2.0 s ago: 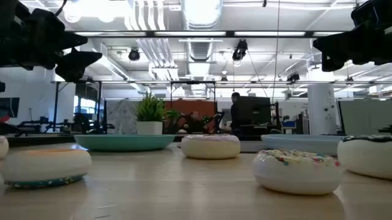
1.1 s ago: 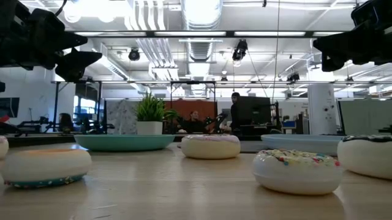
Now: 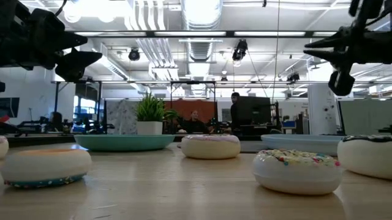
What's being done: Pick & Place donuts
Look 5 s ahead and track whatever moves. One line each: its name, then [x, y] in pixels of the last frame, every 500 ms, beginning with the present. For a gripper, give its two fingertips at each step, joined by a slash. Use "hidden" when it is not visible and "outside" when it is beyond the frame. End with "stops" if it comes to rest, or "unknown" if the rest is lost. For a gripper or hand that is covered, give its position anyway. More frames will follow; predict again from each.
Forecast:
yellow frosted donut: hidden hidden hidden hidden hidden hidden hidden hidden [347, 126] [349, 140] [350, 142]
robot's left gripper: [99, 59]/[88, 46] [99, 59]/[88, 46] [99, 60]/[88, 47] [99, 60]/[88, 47] [99, 60]/[88, 47] [99, 60]/[88, 48] [99, 60]/[88, 48] [99, 61]/[88, 48] [99, 61]/[88, 48] [99, 61]/[88, 48] [103, 57]/[96, 44]
robot's right gripper: [304, 50]/[303, 52] [301, 42]/[301, 44] [318, 65]/[321, 72] outside outside outside outside outside [349, 128]/[349, 129] [344, 124]/[351, 128] [328, 81]/[327, 90]

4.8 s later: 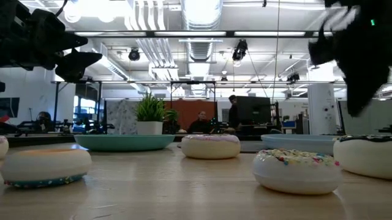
white donut with colorful sprinkles: [297, 172] [297, 172] [297, 172] [297, 170] [291, 155] [283, 103] [333, 119] [336, 137] stops
robot's left gripper: [99, 61]/[88, 48] [103, 52]/[97, 30] [103, 54]/[98, 33] [102, 58]/[98, 37] [102, 58]/[98, 36] [102, 57]/[98, 36] [103, 56]/[98, 35] [103, 57]/[99, 35] [102, 49]/[98, 27] [79, 60]/[75, 37] [68, 49]/[48, 26]
robot's right gripper: [351, 109]/[353, 113] [332, 78]/[320, 91] [289, 114]/[265, 125] [286, 148]/[268, 153] [286, 160]/[279, 161] [287, 90]/[287, 90] [338, 123]/[338, 123] [334, 132]/[341, 132] [302, 99]/[307, 102] [288, 93]/[288, 96] [310, 102]/[305, 102]

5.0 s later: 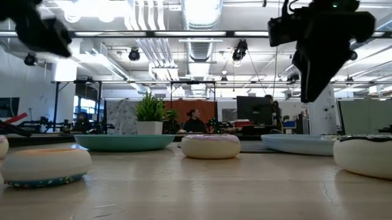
blue frosted donut with sprinkles: [46, 168] [46, 168] [46, 168] [45, 169] [83, 51] [165, 1] [201, 0] [204, 5] [227, 35] [255, 71] [284, 108]
robot's left gripper: [68, 49]/[48, 26] [62, 79]/[16, 72] [52, 121]/outside [39, 172]/[3, 186] [44, 88]/[44, 88] outside outside outside outside [210, 25]/[213, 9] [182, 35]/[186, 18]
robot's right gripper: [310, 102]/[305, 102] [320, 91]/[312, 92] [332, 93]/[322, 94] [329, 94]/[320, 95] [304, 67]/[290, 74] [246, 6]/[233, 7] outside [220, 5]/[208, 3] [216, 7]/[211, 7] [229, 35]/[229, 35] [288, 108]/[288, 108]

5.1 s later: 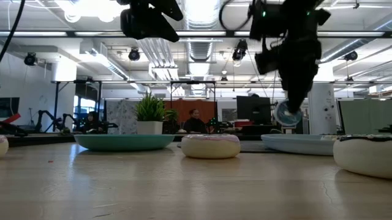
blue frosted donut with sprinkles: [288, 114] [304, 132] [305, 137] stops
red frosted donut: hidden hidden hidden hidden hidden hidden [104, 89] [172, 74] [201, 64] [220, 57] [225, 53]
robot's left gripper: [178, 36]/[181, 19] [172, 38]/[176, 24] [137, 56]/[137, 46] outside outside outside [20, 123]/[20, 123] [173, 70]/[173, 70] [199, 60]/[199, 60] [218, 55]/[218, 55] [223, 49]/[223, 49]
robot's right gripper: [293, 113]/[293, 113] [310, 126]/[311, 129] [305, 116]/[303, 117] [292, 98]/[283, 100] [283, 93]/[276, 96] [284, 92]/[277, 95] [278, 85]/[272, 89] [268, 53]/[271, 73] [236, 14]/[240, 37] [226, 35]/[231, 56] [225, 42]/[230, 60]

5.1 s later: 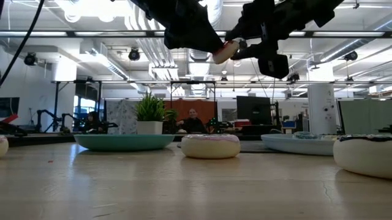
red frosted donut: [226, 53] [259, 82] [292, 111] [317, 135] [318, 142] stops
robot's left gripper: [223, 49]/[223, 49] [215, 51]/[220, 45] [195, 59]/[200, 52] [194, 60]/[199, 52] [190, 64]/[195, 57] [50, 91]/[31, 85] outside outside outside outside [126, 76]/[126, 76]
robot's right gripper: [226, 43]/[231, 58] [247, 66]/[247, 66] [323, 109]/[323, 109] [319, 135]/[319, 136] [306, 119]/[306, 122] [296, 89]/[285, 93] [277, 94]/[268, 98] [276, 94]/[267, 99] [275, 95]/[268, 100] [276, 95]/[269, 100] [283, 63]/[283, 70]

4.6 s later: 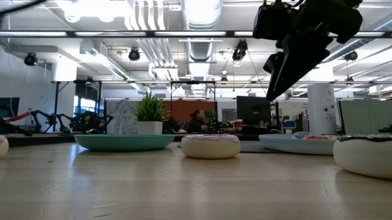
red frosted donut: [318, 142] [318, 142] [318, 142] [318, 142] [318, 142] [318, 142] [318, 142] [314, 142] [309, 142] stops
red donut with white drizzle: hidden hidden hidden [252, 48] [253, 50] [262, 63] [283, 94] [293, 134] stops
robot's left gripper: outside [166, 71]/[166, 71] [230, 63]/[230, 63] [247, 51]/[247, 51] [249, 50]/[249, 50] [248, 51]/[251, 47] [225, 64]/[234, 55] [195, 66]/[203, 57] [131, 71]/[139, 61] [73, 85]/[76, 75] outside
robot's right gripper: [276, 94]/[269, 99] [290, 60]/[292, 67] [280, 38]/[285, 53] [262, 36]/[267, 53] [254, 37]/[262, 58] [258, 50]/[260, 54] [292, 92]/[292, 92] [300, 136]/[300, 136] [296, 132]/[301, 135] [297, 115]/[302, 117] [292, 102]/[292, 104]

